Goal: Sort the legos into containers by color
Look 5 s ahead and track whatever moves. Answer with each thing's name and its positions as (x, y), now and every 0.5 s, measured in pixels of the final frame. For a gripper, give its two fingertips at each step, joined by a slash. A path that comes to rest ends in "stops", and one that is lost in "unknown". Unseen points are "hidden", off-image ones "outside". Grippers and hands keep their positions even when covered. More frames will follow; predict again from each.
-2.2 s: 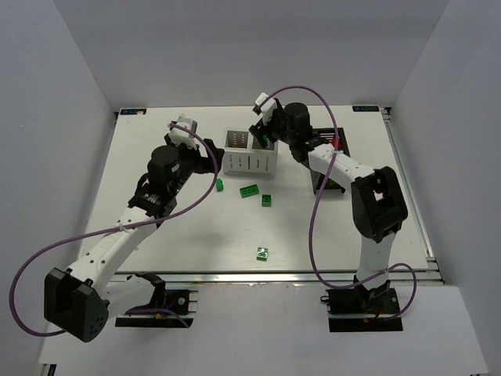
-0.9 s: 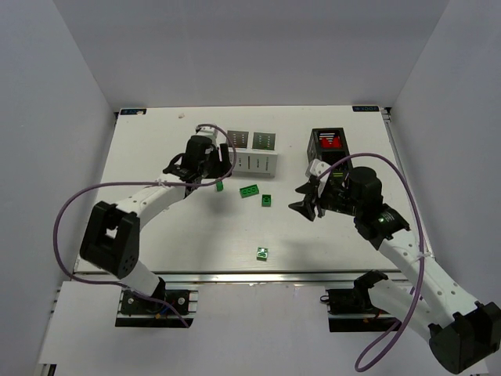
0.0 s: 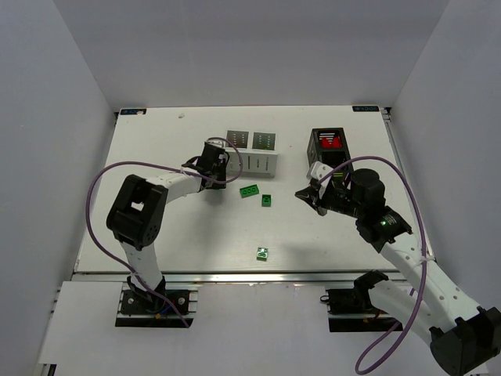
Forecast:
robot's left gripper: (211, 183)/(221, 184) (217, 180)/(223, 181) (240, 159)/(247, 160) (258, 133)/(265, 134) (258, 135)/(265, 137) (255, 137)/(265, 140) (218, 138)/(239, 146) (197, 141)/(221, 147) stops
robot's right gripper: (295, 193)/(295, 193) (295, 194)/(295, 194) (297, 193)/(297, 193) (296, 193)/(296, 193) (296, 194)/(296, 194) (296, 194)/(296, 194) (279, 214)/(286, 197) (258, 196)/(274, 183) (259, 200)/(271, 193) (261, 202)/(273, 195) (262, 202)/(275, 194)

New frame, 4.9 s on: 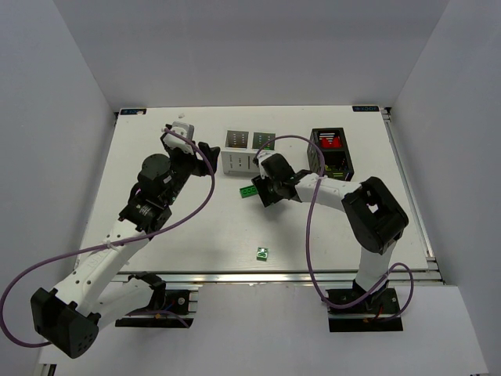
robot's left gripper: (196, 141)/(219, 147) (196, 141)/(219, 147) (196, 141)/(219, 147) (196, 141)/(219, 147) (196, 142)/(219, 147) (196, 141)/(219, 147) (196, 141)/(219, 147) (196, 141)/(220, 148) (198, 143)/(224, 149) (224, 157)/(240, 165) (240, 178)/(251, 187)
robot's right gripper: (262, 201)/(275, 194) (262, 203)/(275, 195) (262, 203)/(274, 196) (263, 203)/(273, 197) (262, 204)/(270, 197) (254, 167)/(261, 157) (257, 143)/(266, 135) (258, 143)/(267, 136) (260, 141)/(272, 133) (275, 172)/(278, 158) (278, 198)/(278, 195)

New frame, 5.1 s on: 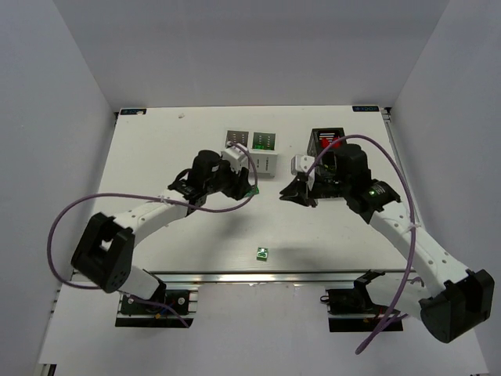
long green lego brick: (250, 191) (250, 191) hidden hidden (259, 172) (265, 157) hidden hidden hidden (262, 145) (262, 145)
robot's left gripper: (241, 180)/(252, 188) (242, 184)/(252, 192) (243, 183)/(253, 193) (244, 187)/(251, 193) (252, 171)/(259, 176) (265, 143)/(272, 148) (266, 133)/(274, 137) (261, 133)/(272, 139) (241, 139)/(264, 150) (208, 151)/(234, 161) (186, 145)/(216, 152)
robot's right gripper: (279, 197)/(279, 194) (282, 194)/(283, 186) (282, 193)/(283, 185) (282, 193)/(283, 185) (283, 193)/(284, 186) (288, 180)/(288, 180) (289, 178)/(289, 178) (289, 178)/(290, 177) (281, 213)/(282, 185) (265, 249)/(260, 225) (255, 254)/(255, 231)

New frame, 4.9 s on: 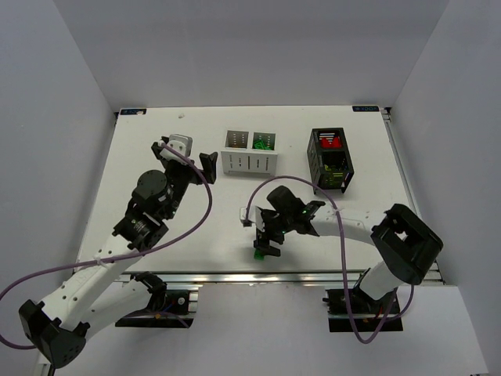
square green lego brick: (260, 254) (251, 251) (252, 240) (254, 229) (254, 229) (253, 226) (252, 212) (256, 158) (258, 143) stops
robot's right gripper: (259, 253)/(259, 231) (251, 249)/(253, 227) (255, 225)/(263, 203) (252, 232)/(261, 211) (255, 234)/(263, 218) (255, 230)/(257, 224) (254, 214)/(257, 206) (259, 158)/(264, 151) (261, 145)/(266, 139) (260, 149)/(273, 136) (280, 153)/(300, 133)

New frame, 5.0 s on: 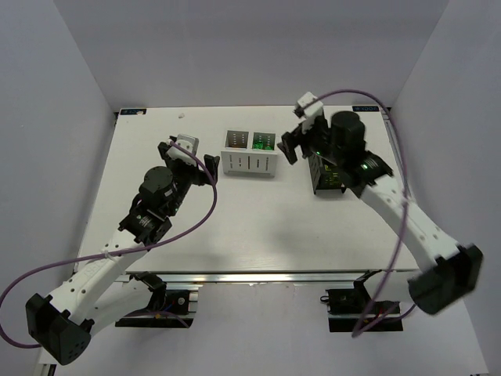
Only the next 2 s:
robot's left gripper: (190, 147)/(218, 156) (202, 150)/(229, 160) (206, 152)/(231, 163) stops
robot's right gripper: (277, 145)/(297, 126) (291, 192)/(309, 176) (295, 180)/(317, 167) (300, 181)/(324, 168) (302, 178)/(326, 166)

